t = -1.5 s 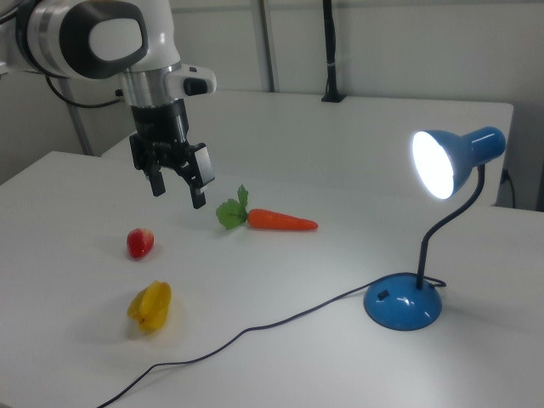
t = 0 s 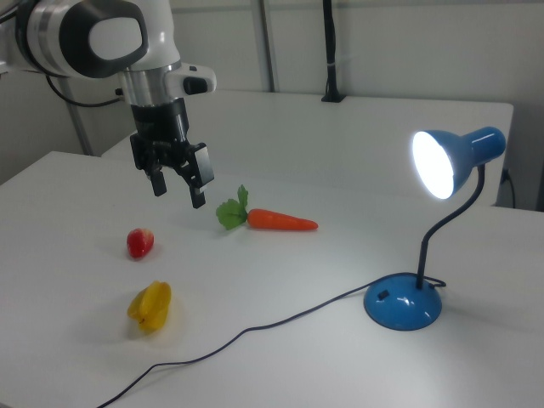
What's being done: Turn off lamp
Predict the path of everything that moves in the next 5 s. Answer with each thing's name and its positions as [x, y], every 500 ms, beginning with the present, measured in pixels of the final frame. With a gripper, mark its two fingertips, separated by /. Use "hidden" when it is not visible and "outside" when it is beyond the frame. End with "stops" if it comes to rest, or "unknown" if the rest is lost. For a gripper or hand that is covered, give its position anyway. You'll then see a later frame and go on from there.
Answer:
gripper: [200, 205]/[164, 195] [211, 205]/[194, 199] [254, 213]/[253, 213] [306, 233]/[305, 233] [360, 259]/[360, 259] [388, 283]/[388, 283] [395, 295]/[395, 295] [390, 293]/[390, 292] [387, 298]/[387, 297] stops

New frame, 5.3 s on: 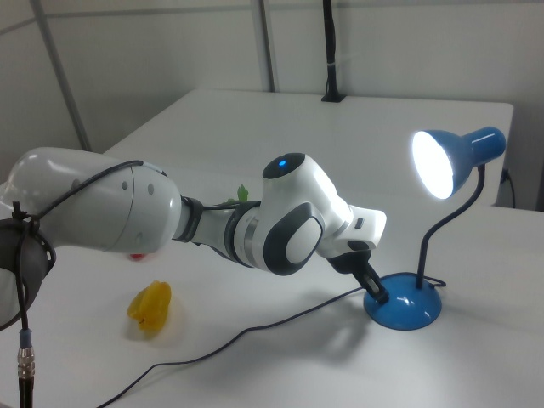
gripper: [385, 300]/[384, 299] [385, 300]/[384, 300] [385, 300]/[384, 300] [387, 299]/[387, 298] [390, 289]/[389, 289] [385, 291]/[385, 291] [385, 292]/[385, 292] [383, 293]/[383, 292] [377, 296]/[377, 296] [376, 297]/[376, 296] [358, 296]/[358, 296]

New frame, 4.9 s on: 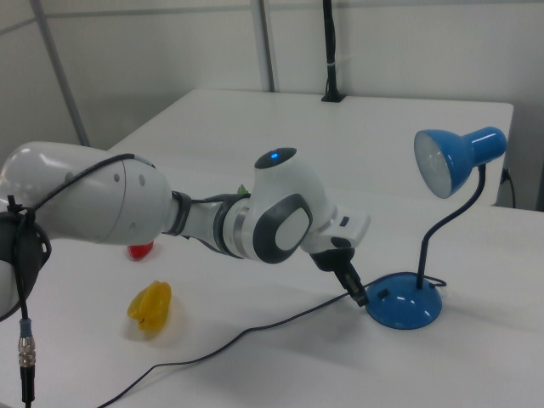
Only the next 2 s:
gripper: [366, 304]/[365, 304] [314, 262]/[314, 262] [231, 231]/[228, 229] [183, 209]/[164, 200] [179, 206]/[147, 195]

